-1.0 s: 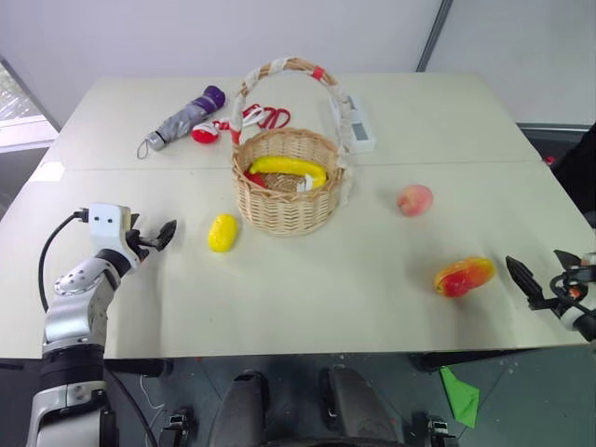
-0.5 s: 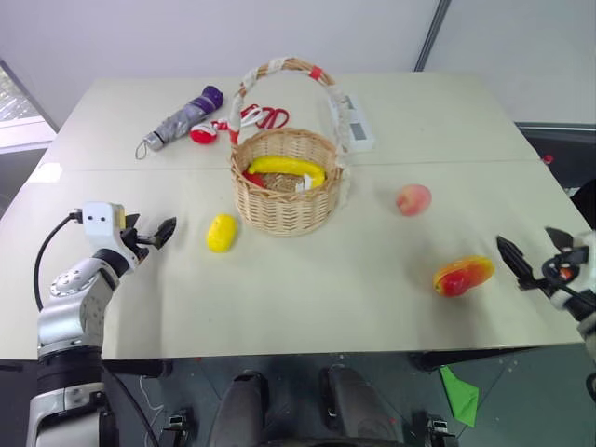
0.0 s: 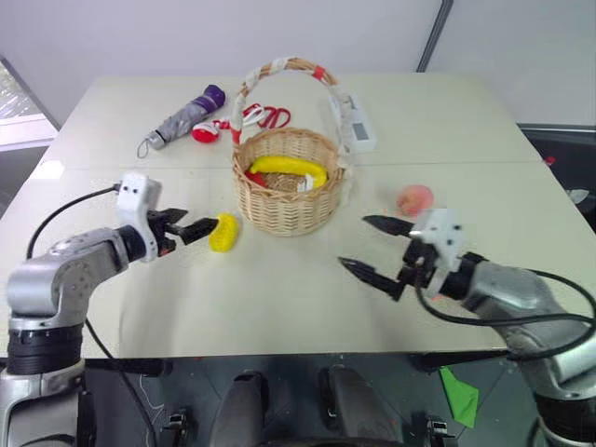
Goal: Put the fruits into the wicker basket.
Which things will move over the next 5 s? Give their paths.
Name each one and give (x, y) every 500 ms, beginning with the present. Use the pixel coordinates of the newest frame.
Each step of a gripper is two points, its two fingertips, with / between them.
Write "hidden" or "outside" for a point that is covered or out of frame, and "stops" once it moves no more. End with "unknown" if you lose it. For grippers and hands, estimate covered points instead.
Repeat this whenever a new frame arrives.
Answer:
yellow lemon: (223, 233) (223, 233) (231, 194) (248, 143) hidden (277, 193) stops
pink peach: (414, 200) (414, 200) (414, 200) (414, 200) (414, 199) (409, 193) (372, 171) (284, 151) (296, 170) (279, 174) (279, 174)
left gripper: (219, 221)/(188, 211) (240, 244)/(212, 230) (243, 205)/(220, 189) (278, 169)/(253, 140) (315, 190)/(293, 150) (311, 218)/(291, 176) (273, 215)/(248, 181) (263, 212)/(236, 181) (283, 217)/(256, 183) (344, 250)/(325, 210) (339, 250)/(319, 210)
right gripper: (338, 258)/(361, 218) (299, 270)/(322, 228) (299, 264)/(323, 223) (333, 233)/(362, 205) (394, 191)/(431, 183) (391, 196)/(423, 183) (358, 181)/(391, 163) (279, 167)/(311, 142) (330, 203)/(356, 158) (468, 302)/(480, 252) (456, 290)/(460, 260)

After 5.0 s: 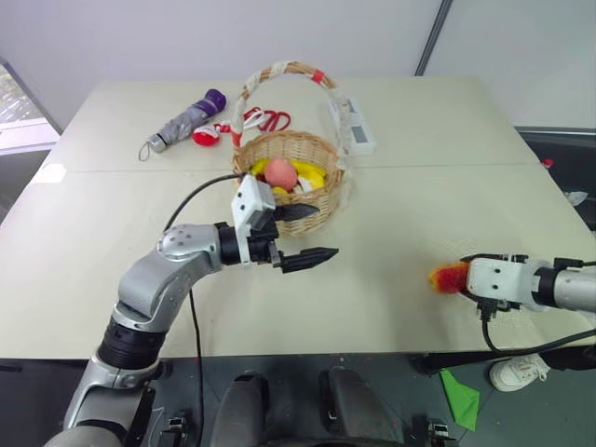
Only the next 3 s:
pink peach: (279, 174) (279, 174) (279, 174) (279, 174) (279, 174) (315, 159) (459, 156)
red-yellow mango: (460, 277) (379, 226) (298, 175) (271, 174) (270, 176) (306, 162) (448, 155)
wicker basket: (288, 177) (288, 177) (288, 177) (288, 177) (288, 177) (325, 167) (463, 164)
yellow banana: (290, 169) (290, 169) (290, 169) (290, 169) (290, 169) (328, 160) (469, 161)
left gripper: (339, 250)/(319, 210) (308, 232)/(284, 197) (276, 215)/(248, 185) (277, 210)/(249, 180) (288, 208)/(261, 177) (291, 201)/(263, 170) (315, 202)/(289, 170)
right gripper: (456, 290)/(460, 260) (372, 238)/(386, 209) (287, 186)/(311, 159) (286, 159)/(312, 129) (324, 149)/(351, 140) (371, 156)/(378, 140) (508, 173)/(521, 158)

